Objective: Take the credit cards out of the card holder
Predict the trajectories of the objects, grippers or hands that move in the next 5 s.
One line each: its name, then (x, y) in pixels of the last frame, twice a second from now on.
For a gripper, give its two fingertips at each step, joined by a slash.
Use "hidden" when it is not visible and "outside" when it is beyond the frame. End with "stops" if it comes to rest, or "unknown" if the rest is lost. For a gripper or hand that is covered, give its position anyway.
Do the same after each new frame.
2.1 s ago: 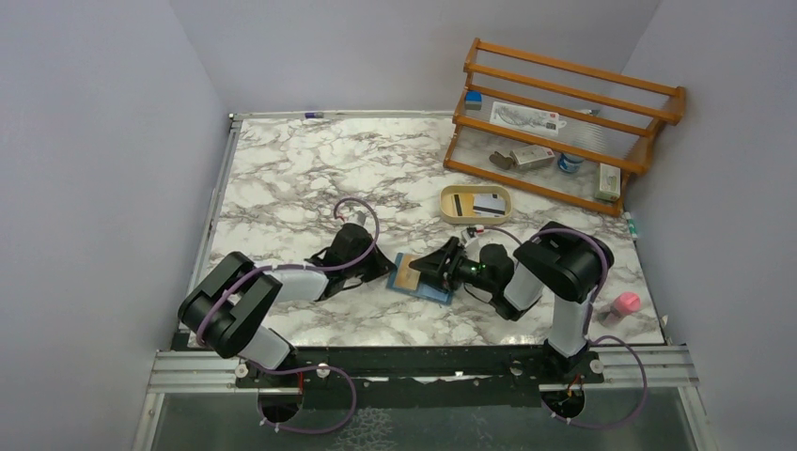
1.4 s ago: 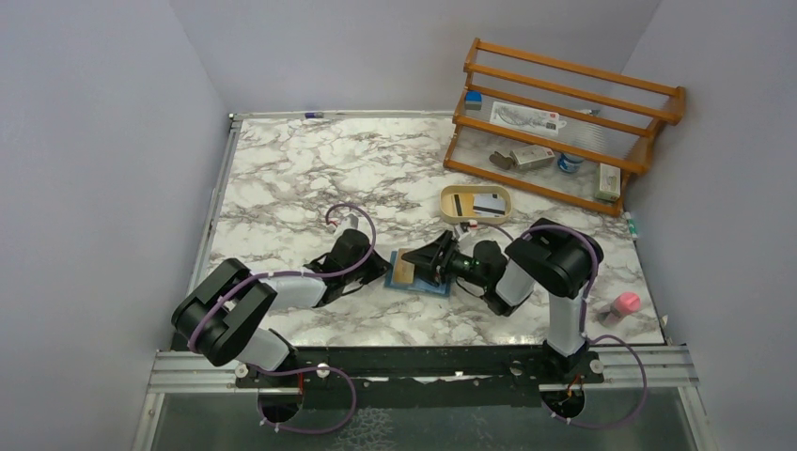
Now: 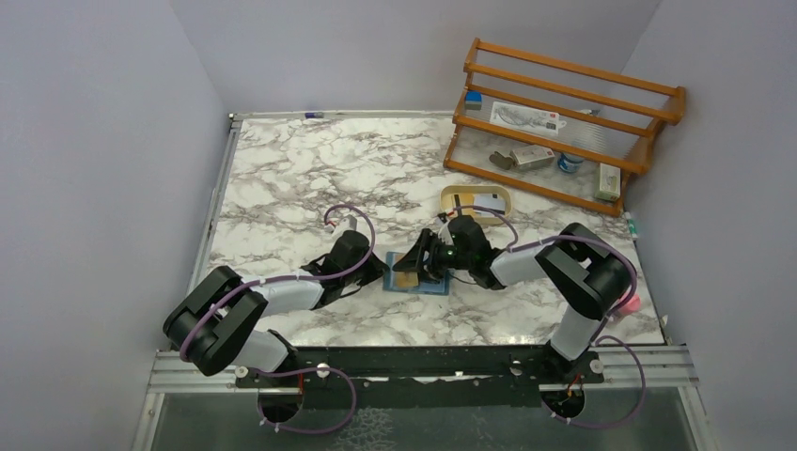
gold credit card: (406, 272) (407, 272) (410, 271) (412, 268) (433, 263) (463, 203) stops
robot's right gripper: (394, 268)/(405, 276) (398, 271)/(410, 278) (411, 273)/(419, 278) (419, 274)/(419, 274) (441, 269)/(441, 269) (468, 214)/(468, 215) (473, 205)/(473, 205) (467, 211)/(467, 211) (467, 206)/(467, 206) (466, 202)/(466, 202) (464, 193)/(471, 198)

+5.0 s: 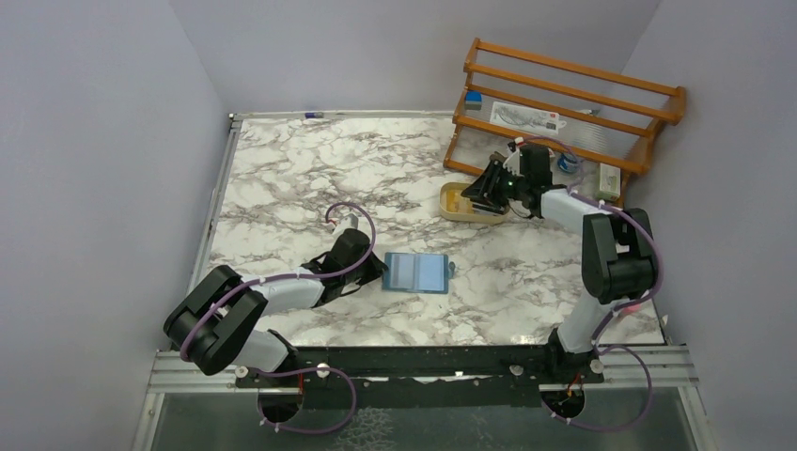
blue card holder: (417, 273) (413, 269) (407, 248) (404, 254) (402, 259) (402, 259) (403, 259) (403, 260) (403, 261) (408, 258) (410, 261)
robot's left gripper: (386, 266)/(386, 266) (383, 265)/(383, 265) (383, 232)/(383, 232) (380, 238)/(380, 238) (379, 242)/(379, 242) (380, 242)/(380, 242) (381, 242)/(381, 242) stops
robot's right gripper: (464, 193)/(472, 198) (477, 168)/(490, 173) (420, 216)/(435, 214) (394, 233)/(409, 232) (384, 244)/(399, 242) (389, 256)/(405, 254) (392, 252)/(408, 250) (383, 253)/(398, 250) (385, 258)/(400, 255) (401, 255)/(418, 250) (415, 236)/(436, 231)

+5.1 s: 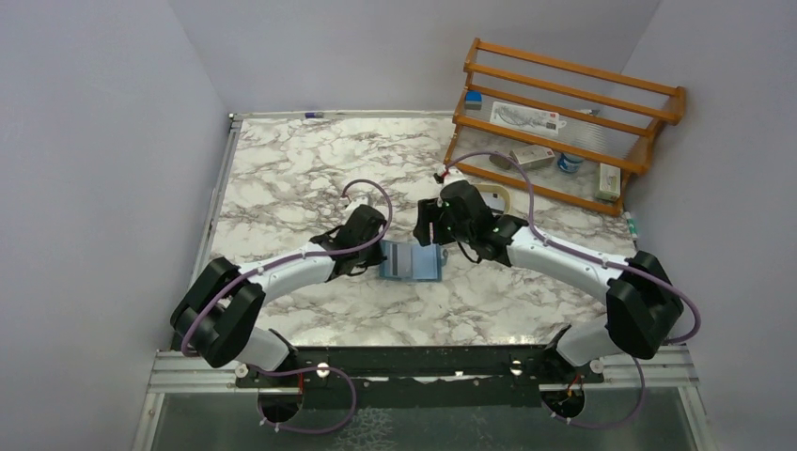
robot's right gripper: (416, 231)/(438, 226) (398, 252)/(415, 249) (411, 256)/(427, 258) (404, 261)/(417, 264) (404, 265)/(414, 271) (399, 258)/(407, 265) (390, 256)/(398, 263) (382, 257)/(389, 264) (383, 257)/(391, 264) (399, 258)/(406, 266) (412, 256)/(415, 259)

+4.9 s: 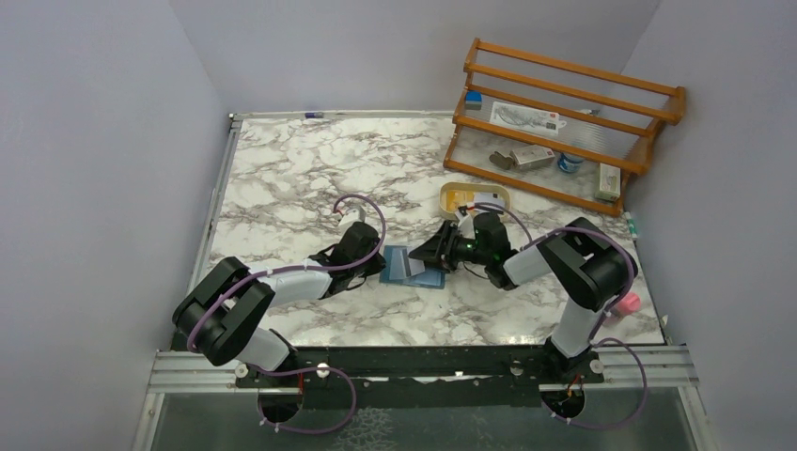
blue card holder: (412, 267) (413, 265) (413, 265) (413, 268) (412, 270) (412, 270) (412, 270) (412, 270) (417, 273) (422, 276) (426, 279)
grey card with black stripe: (413, 263) (417, 265) (476, 212) (484, 206) (492, 201) stops
robot's left gripper: (384, 260)/(384, 260) (384, 261)/(384, 261) (384, 261)/(384, 261) (381, 265)/(381, 265) (381, 265)/(381, 265) (382, 264)/(382, 264) (382, 264)/(382, 264) (381, 264)/(381, 264) (383, 248)/(383, 248) (393, 239)/(393, 239) (404, 254)/(404, 254)
robot's right gripper: (410, 254)/(415, 261) (420, 262)/(421, 262) (473, 214)/(473, 214) (493, 200)/(493, 200) (493, 200)/(493, 200) (493, 202)/(493, 203) (496, 201)/(503, 206) (504, 185)/(518, 194) (515, 166)/(532, 176) (514, 177)/(531, 187) (512, 180)/(529, 190)

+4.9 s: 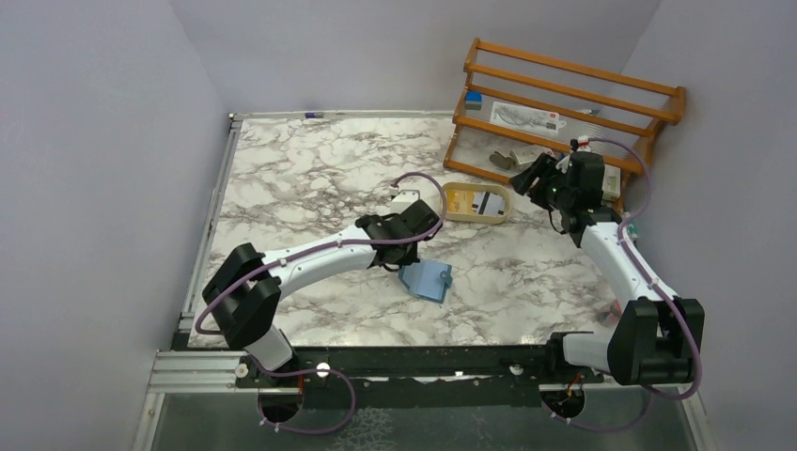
robot's left gripper: (404, 254)/(404, 254) (416, 247)/(416, 247) (416, 256)/(416, 256) (413, 257)/(413, 257) (395, 257)/(395, 257) (386, 273)/(386, 273) (387, 271)/(387, 271) (384, 270)/(384, 270) (391, 253)/(391, 253) (360, 283)/(383, 278) (384, 285)/(403, 279)
robot's right gripper: (512, 180)/(529, 190) (510, 183)/(526, 192) (510, 184)/(526, 193) (509, 185)/(525, 195) (493, 195)/(509, 203) (425, 223)/(437, 226) (403, 260)/(415, 263) (402, 266)/(415, 268) (401, 250)/(417, 249) (410, 256)/(427, 255) (414, 264)/(431, 263)

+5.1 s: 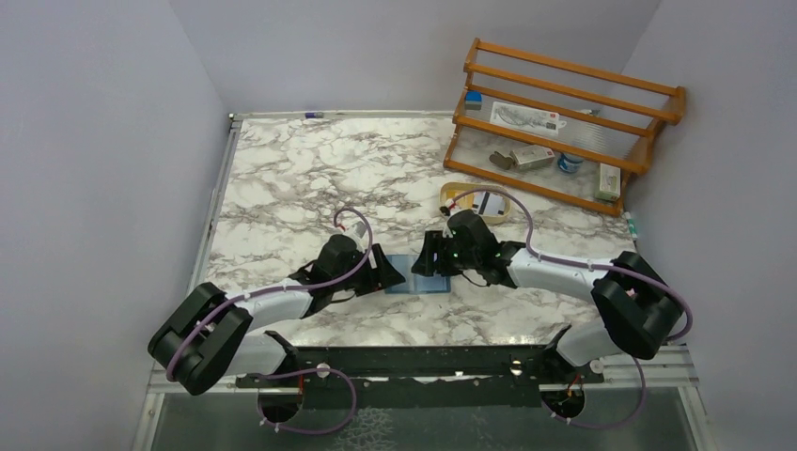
blue card holder: (417, 274) (418, 272) (418, 272) (419, 272) (417, 272) (416, 272) (414, 265) (408, 249) (405, 254) (403, 258) (402, 260)
robot's left gripper: (386, 284)/(404, 278) (388, 280)/(405, 274) (391, 275)/(405, 268) (394, 272)/(399, 269) (394, 273)/(397, 272) (390, 270)/(393, 269) (390, 269)/(391, 268) (388, 253)/(388, 253) (383, 250)/(383, 250) stops
robot's right gripper: (413, 269)/(429, 268) (409, 282)/(422, 281) (403, 282)/(415, 282) (402, 283)/(413, 283) (402, 283)/(413, 283) (401, 284)/(411, 284) (400, 284)/(411, 284) (403, 277)/(419, 276) (391, 242)/(409, 243) (386, 242)/(405, 243) (385, 237)/(403, 238)

